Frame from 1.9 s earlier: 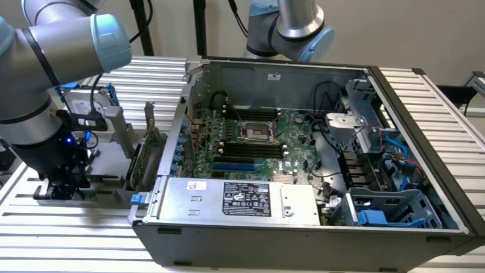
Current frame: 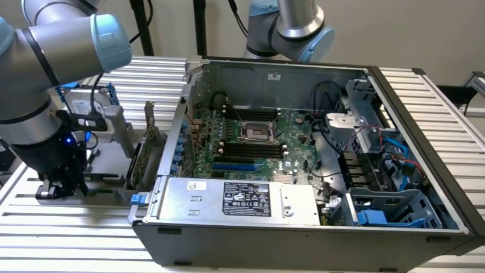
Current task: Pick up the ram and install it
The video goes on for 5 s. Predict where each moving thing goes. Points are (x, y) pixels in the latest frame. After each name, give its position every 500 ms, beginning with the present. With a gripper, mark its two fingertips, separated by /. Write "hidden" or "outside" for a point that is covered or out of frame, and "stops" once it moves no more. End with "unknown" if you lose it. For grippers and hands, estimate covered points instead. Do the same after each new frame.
green RAM stick: (80, 190) (80, 190) (80, 190) (78, 188) (76, 187) (69, 182) (63, 176) (63, 169) (65, 162) (73, 156) (80, 149)
gripper: (81, 192)/(81, 194) (81, 192)/(81, 194) (81, 192)/(81, 194) (81, 192)/(80, 194) (79, 189)/(78, 191) (74, 183)/(73, 185) (69, 176)/(68, 178) (66, 169)/(65, 171) (68, 162)/(67, 163) (75, 156)/(75, 157) (85, 149)/(84, 151)

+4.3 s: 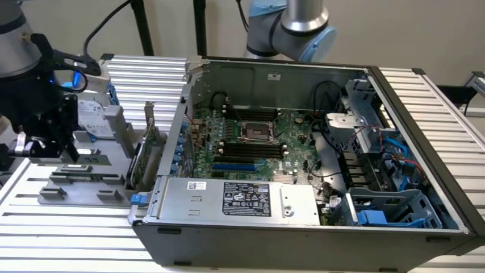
green RAM stick: (70, 159) (77, 152) (87, 145) (97, 139) (109, 132) (125, 129) (141, 128) (157, 128) (170, 128) (186, 129) (200, 129)
gripper: (72, 158)/(71, 160) (81, 152)/(80, 154) (91, 145)/(90, 147) (102, 138)/(101, 140) (114, 131)/(113, 132) (129, 128)/(128, 129) (144, 127)/(144, 129) (160, 127)/(159, 129) (175, 127)/(174, 129) (190, 127)/(189, 129) (204, 128)/(204, 130)

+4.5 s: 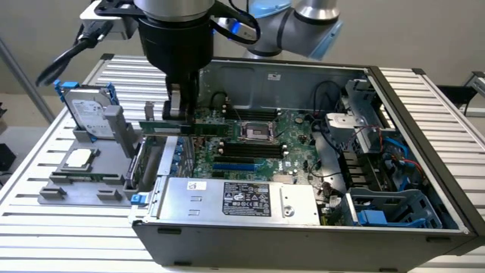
green RAM stick: (186, 129) (200, 129) (215, 129) (229, 129) (239, 124) (249, 117) (252, 110) (253, 105) stops
gripper: (190, 127)/(189, 129) (204, 128)/(204, 130) (219, 128)/(219, 130) (234, 128)/(234, 130) (246, 125)/(246, 127) (253, 118)/(253, 120) (255, 109)/(256, 111) (257, 104)/(257, 105) stops

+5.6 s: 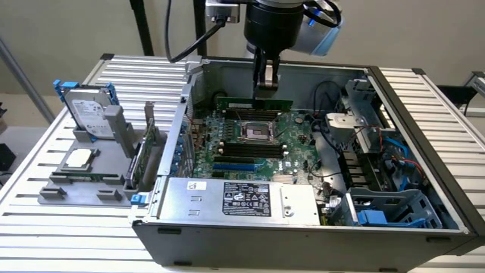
green RAM stick: (255, 104) (254, 105) (254, 107) (254, 110) (255, 113) (255, 116) (255, 120) (255, 123) (255, 127) (256, 129) (256, 132)
gripper: (258, 103)/(258, 105) (257, 104)/(257, 106) (256, 107)/(256, 108) (256, 109)/(256, 110) (259, 112)/(259, 113) (259, 115)/(259, 117) (259, 119)/(259, 120) (258, 122)/(258, 123) (258, 125)/(258, 127) (258, 129)/(258, 130) (259, 132)/(259, 133)

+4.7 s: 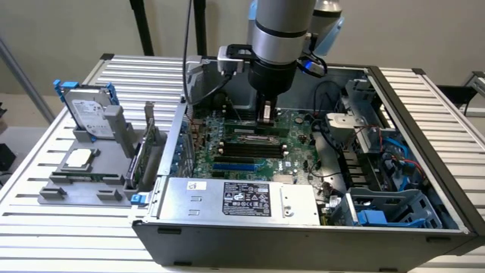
green RAM stick: (256, 130) (256, 134) (256, 137) (256, 140) (256, 142) (255, 144) stops
gripper: (259, 130)/(259, 131) (259, 133)/(259, 134) (259, 136)/(259, 137) (259, 139)/(259, 140) (258, 141)/(258, 142) (258, 142)/(258, 144) (257, 144)/(257, 145) stops

